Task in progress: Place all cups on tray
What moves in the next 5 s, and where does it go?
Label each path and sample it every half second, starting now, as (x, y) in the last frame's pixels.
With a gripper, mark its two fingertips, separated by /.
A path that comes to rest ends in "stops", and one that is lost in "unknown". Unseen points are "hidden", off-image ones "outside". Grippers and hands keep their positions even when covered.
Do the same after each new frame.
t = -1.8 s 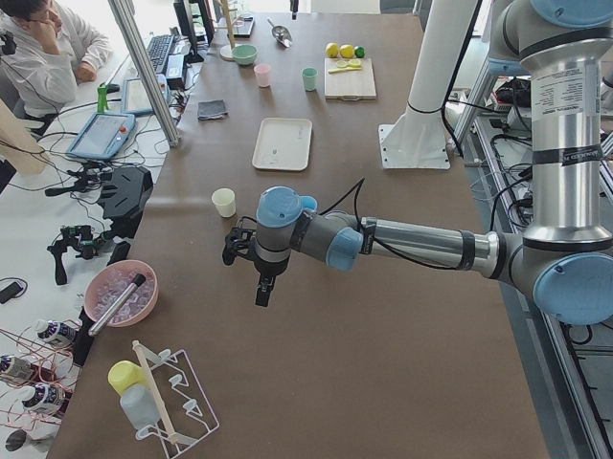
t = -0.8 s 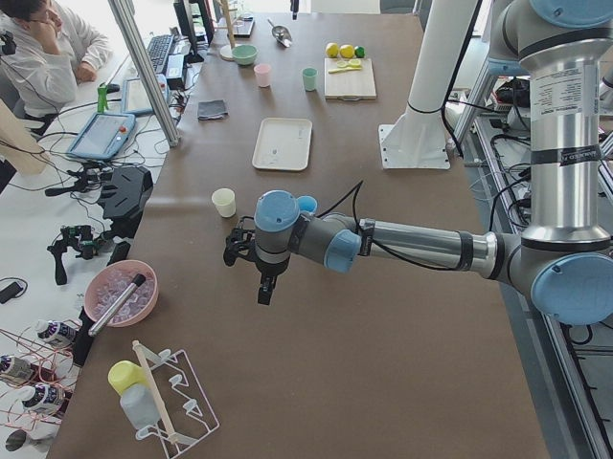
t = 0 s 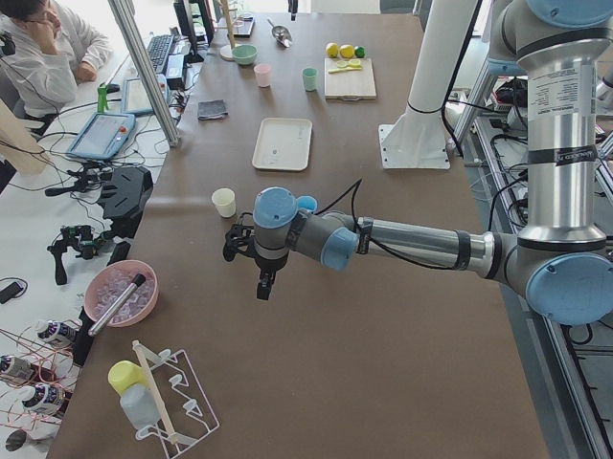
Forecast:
green cup: (309, 79) (309, 79) (309, 79) (309, 79) (308, 81) (302, 86) (297, 91) (296, 98) (297, 105) (297, 112) hidden
blue cup: (306, 210) (306, 210) (306, 210) (306, 210) (306, 210) (306, 210) (306, 210) (305, 211) (305, 211) (305, 211) (300, 191)
robot's left gripper: (264, 295)/(273, 265) (261, 282)/(271, 253) (264, 281)/(274, 252) (266, 282)/(275, 253) (267, 281)/(275, 252) (275, 263)/(280, 234) (292, 238)/(294, 214) (302, 224)/(303, 203) (300, 223)/(301, 205) (301, 216)/(301, 215) (296, 191)/(296, 190)
robot's right gripper: (292, 22)/(289, 14) (294, 42)/(290, 35) (301, 63)/(298, 57) (306, 71)/(302, 66) (308, 76)/(305, 72) (306, 77)/(306, 77) (295, 86)/(295, 86) (292, 99)/(292, 99) (293, 107)/(293, 107) (295, 110)/(294, 110) (293, 112)/(293, 112)

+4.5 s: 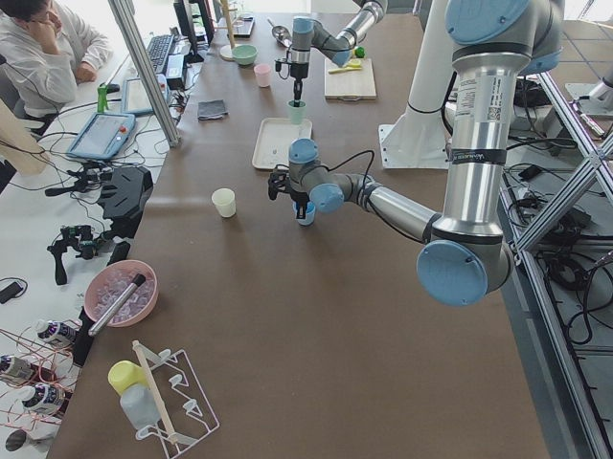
pink cup: (262, 75) (262, 75) (262, 75) (262, 75) (262, 75) (263, 75) (264, 76) (264, 77) (269, 92) (273, 107) (275, 117)
blue cup: (305, 211) (300, 191) (295, 171) (290, 151) (289, 149) hidden hidden hidden hidden (289, 149) (289, 149)
robot's left gripper: (301, 216)/(301, 215) (296, 191)/(296, 191) (284, 158)/(284, 157) (288, 152)/(288, 151) (278, 156)/(280, 140) (268, 162)/(272, 144) (251, 181)/(258, 163) (235, 204)/(242, 186) (222, 215)/(228, 197) (214, 218)/(219, 201) (221, 216)/(223, 208)
robot's right gripper: (295, 110)/(294, 110) (293, 112)/(293, 112) (288, 106)/(288, 100) (274, 81)/(275, 75) (264, 72)/(267, 65) (261, 69)/(264, 62) (263, 73)/(266, 66) (265, 75)/(265, 74) (262, 86)/(262, 86) (271, 105)/(271, 105) (277, 114)/(278, 113)

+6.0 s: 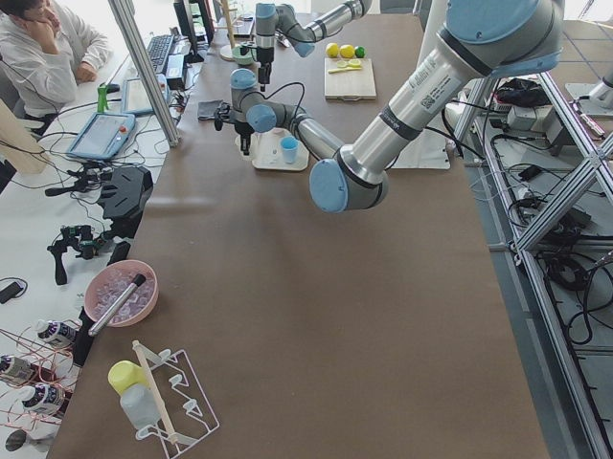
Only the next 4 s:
cream cup: (247, 146) (258, 146) (266, 146) hidden hidden hidden (266, 146) stops
robot's left gripper: (250, 154)/(250, 153) (262, 153)/(263, 147) (238, 175)/(244, 157) (226, 214)/(238, 194) (246, 259)/(257, 233) (258, 279)/(268, 250) (266, 284)/(276, 254) stops
robot's right gripper: (261, 91)/(265, 84) (260, 83)/(264, 76) (258, 74)/(262, 67) (262, 50)/(263, 44) (270, 28)/(270, 22) (273, 26)/(273, 20) (278, 22)/(277, 16) (282, 23)/(282, 17) (285, 20)/(285, 13)

